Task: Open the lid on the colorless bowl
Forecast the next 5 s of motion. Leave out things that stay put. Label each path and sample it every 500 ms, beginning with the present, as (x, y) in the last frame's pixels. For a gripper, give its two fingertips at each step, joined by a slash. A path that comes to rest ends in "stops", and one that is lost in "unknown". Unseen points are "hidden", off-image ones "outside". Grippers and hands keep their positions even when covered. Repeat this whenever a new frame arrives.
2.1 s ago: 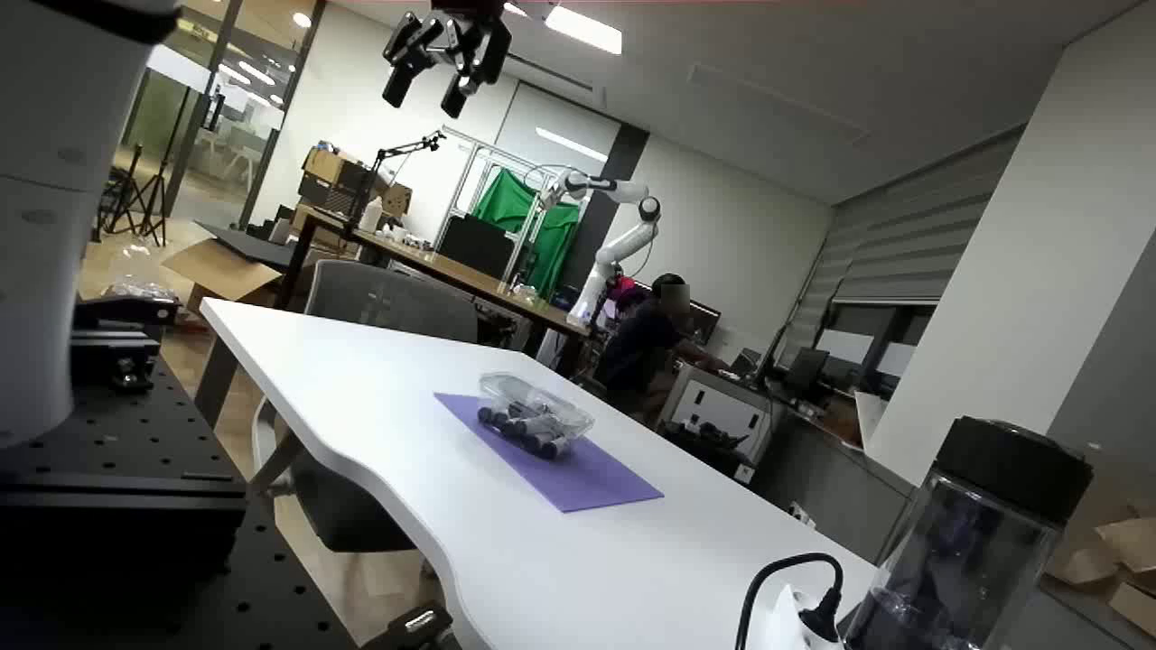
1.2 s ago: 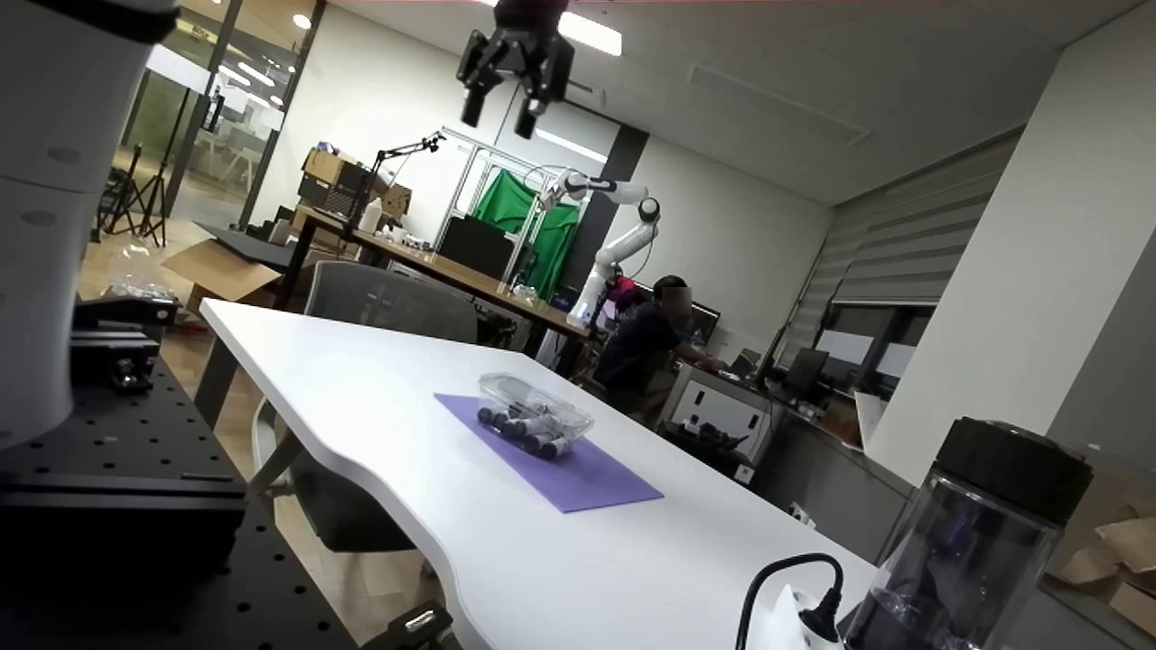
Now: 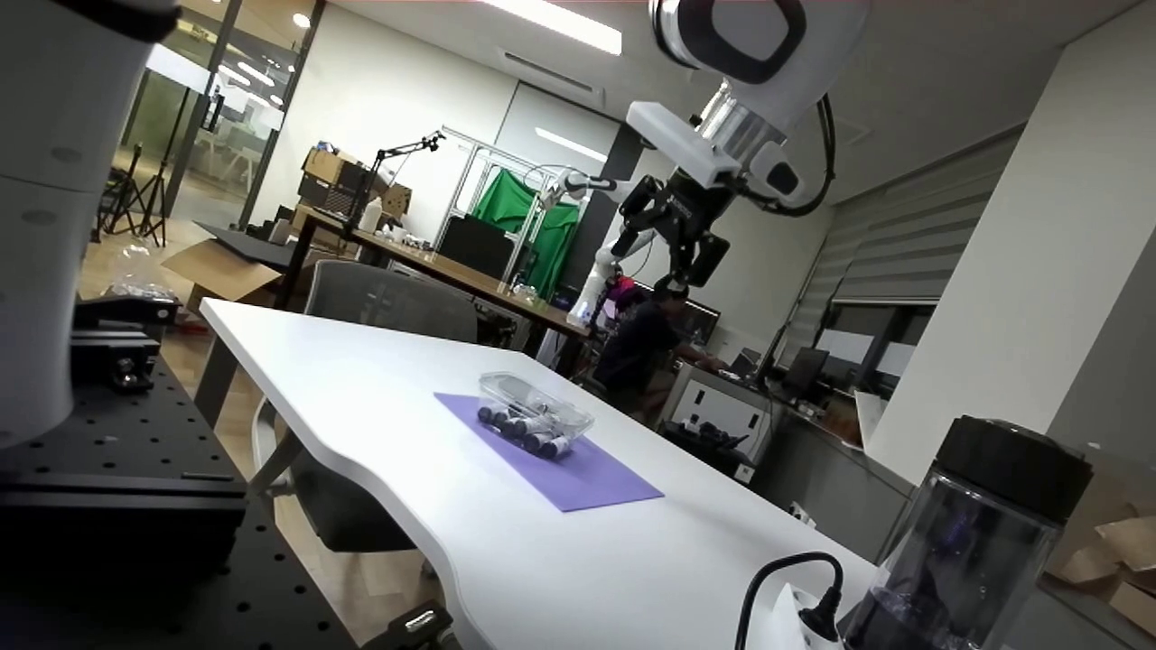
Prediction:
gripper: (656, 300)/(619, 258) (654, 304)/(617, 261) (652, 372)/(629, 317) (601, 425)/(596, 366) (564, 450)/(564, 392) (575, 449)/(572, 392) (591, 442)/(585, 387) (593, 431)/(587, 376) (589, 426)/(584, 371) stops

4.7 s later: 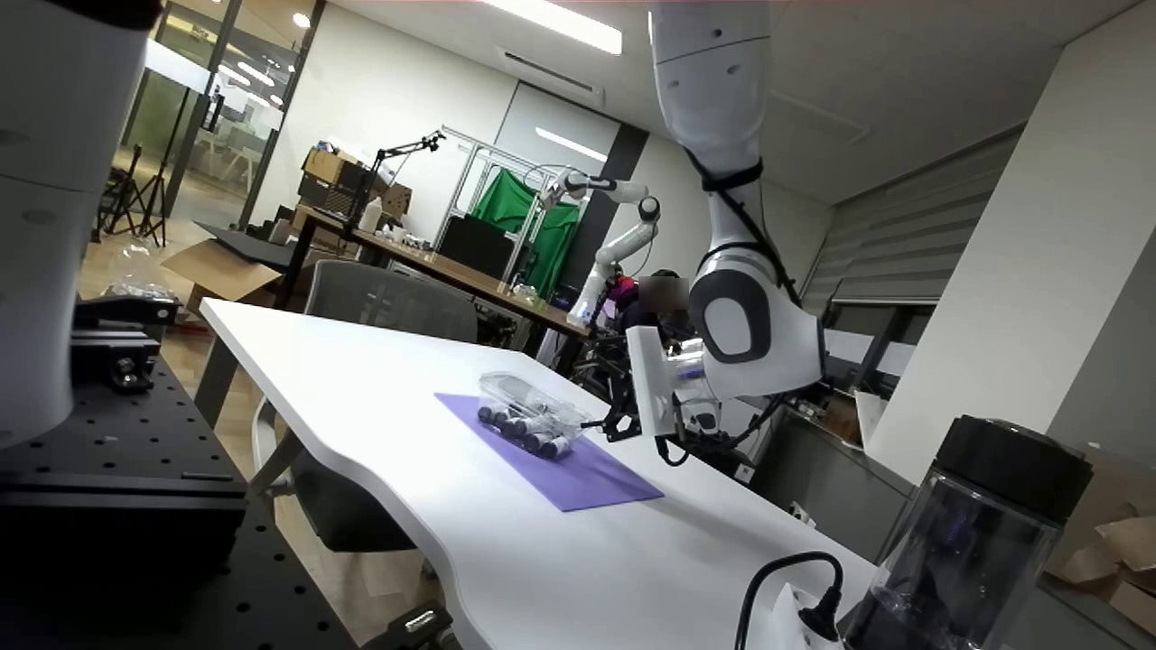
gripper: (585, 425)/(577, 371) (588, 425)/(578, 371) (592, 428)/(581, 373) (592, 428)/(581, 374) (593, 430)/(581, 375) (592, 432)/(579, 378) (590, 434)/(578, 379) (587, 432)/(575, 378) (582, 425)/(573, 371) (587, 397)/(586, 342) (591, 397)/(591, 343)

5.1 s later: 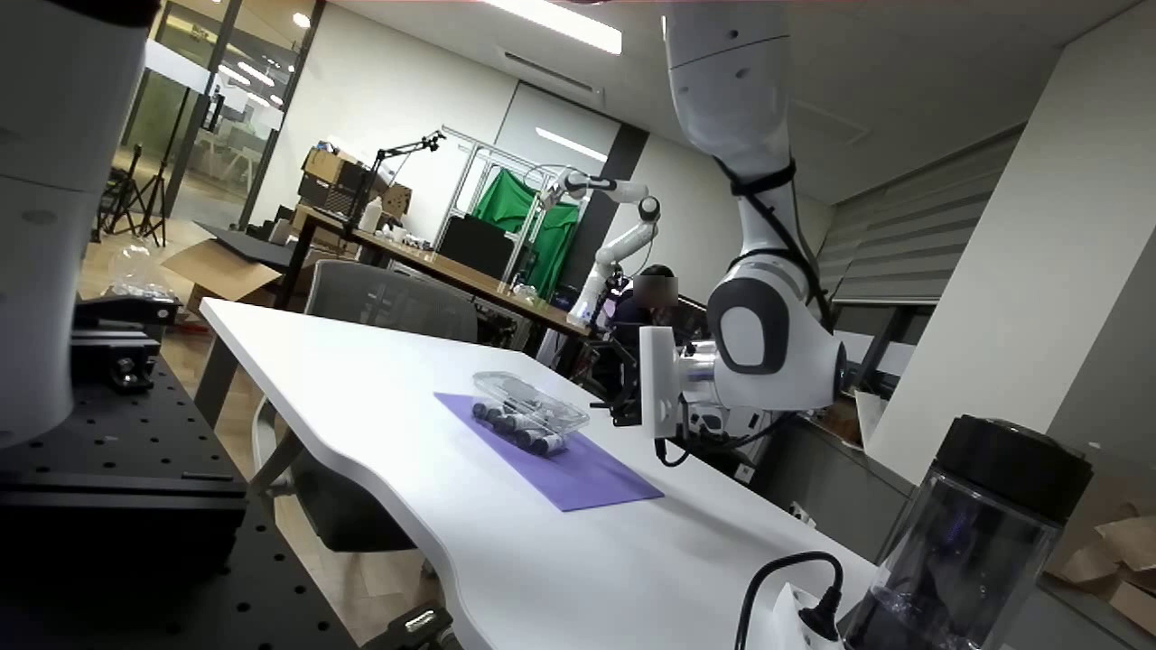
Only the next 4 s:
clear plastic lid: (531, 399) (531, 399) (531, 399) (531, 399) (535, 392) (550, 369) (565, 347) (552, 392) (552, 400)
gripper: (594, 404)/(592, 350) (596, 428)/(593, 371) (575, 437)/(575, 378) (566, 432)/(567, 372) (568, 422)/(569, 363) (585, 396)/(588, 340) (587, 373)/(594, 323) (589, 363)/(585, 318) (604, 363)/(591, 320)

